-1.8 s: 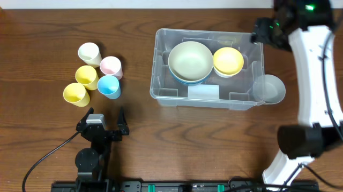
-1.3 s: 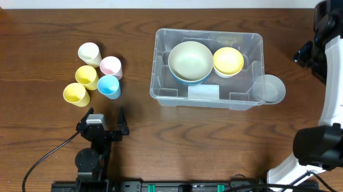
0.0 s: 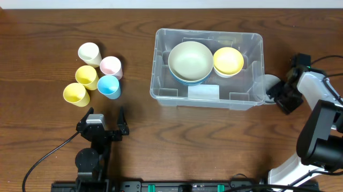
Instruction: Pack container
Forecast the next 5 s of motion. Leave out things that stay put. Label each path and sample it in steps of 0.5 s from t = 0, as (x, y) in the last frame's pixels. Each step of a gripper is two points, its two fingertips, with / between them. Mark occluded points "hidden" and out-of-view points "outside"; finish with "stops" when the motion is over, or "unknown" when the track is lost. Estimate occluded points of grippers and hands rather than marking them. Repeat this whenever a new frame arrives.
small grey bowl: (269, 90) (277, 90) (307, 48) (285, 42) (250, 44) (228, 48) (227, 52) (228, 55) (229, 59) stops
robot's right gripper: (272, 99)/(283, 110) (284, 104)/(284, 104) (312, 68)/(312, 68) (266, 30)/(266, 30) (243, 50)/(243, 50) (240, 55)/(242, 56) (239, 56)/(242, 58) (234, 56)/(247, 62) (231, 55)/(250, 64) (274, 22)/(303, 37) (316, 61)/(338, 84)

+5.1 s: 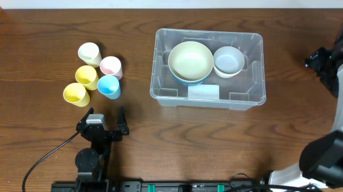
robot's left gripper: (93, 109)/(121, 108) (93, 109)/(121, 108) (93, 109)/(121, 107) (95, 100)/(124, 103) (101, 61)/(131, 67) (80, 70)/(108, 61) (97, 85)/(121, 74) (103, 88)/(127, 80) (107, 89)/(131, 81) (110, 87)/(134, 82) (110, 87)/(133, 83)
robot's right gripper: (313, 67)/(334, 89) (300, 82)/(320, 102) stops

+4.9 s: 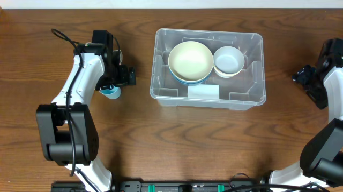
blue cup: (109, 87) (109, 87) (110, 87) (111, 90) (111, 94) (122, 67) (154, 52) hidden hidden hidden hidden
robot's left gripper: (110, 87)/(134, 83) (111, 90)/(133, 87) (118, 89)/(126, 88) (121, 91)/(122, 91) (120, 95)/(121, 95) (129, 66)/(129, 66) (166, 67)/(167, 67) (173, 73)/(174, 73) (173, 78)/(175, 78) (169, 84)/(171, 85) (166, 86)/(170, 87)

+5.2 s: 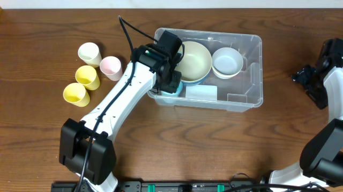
robot's left gripper: (165, 84)/(171, 86) (166, 79)/(174, 82) (112, 46)/(141, 43) (106, 57)/(132, 52) (112, 66)/(136, 62) (116, 69)/(135, 66) (126, 69)/(127, 69) (124, 60)/(125, 60) (167, 61)/(168, 61) (168, 74)/(169, 74) (176, 80)/(177, 80)

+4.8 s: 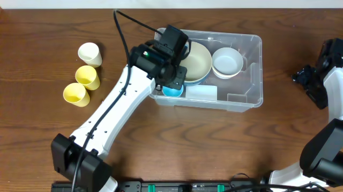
yellow cup: (77, 94) (77, 94) (77, 94) (77, 94) (77, 94) (77, 95) (78, 97) (82, 101) (87, 106) (99, 94) (99, 94)
robot's left gripper: (173, 79)/(174, 79) (177, 82)/(179, 82) (169, 78)/(186, 84) (93, 66)/(123, 60) (41, 102)/(59, 78) (57, 112)/(71, 88) (66, 120)/(78, 97) (70, 122)/(80, 103) (77, 115)/(77, 115) (80, 102)/(80, 101) (76, 108)/(87, 91)

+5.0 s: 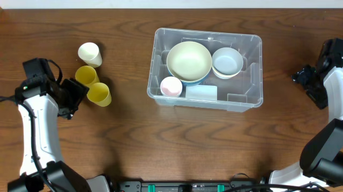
yellow cup: (99, 94) (99, 94) (101, 95) (112, 91) (129, 68) (169, 73) (173, 78) (170, 81) (171, 83) stops
robot's left gripper: (76, 108)/(87, 91) (87, 109)/(100, 94) (94, 104)/(94, 104) (103, 101)/(103, 101) (120, 71)/(120, 71) (158, 71)/(158, 71) (161, 76)/(162, 76) (158, 79)/(158, 79) (155, 83)/(157, 83) (145, 81)/(167, 81) (89, 75)/(114, 63)

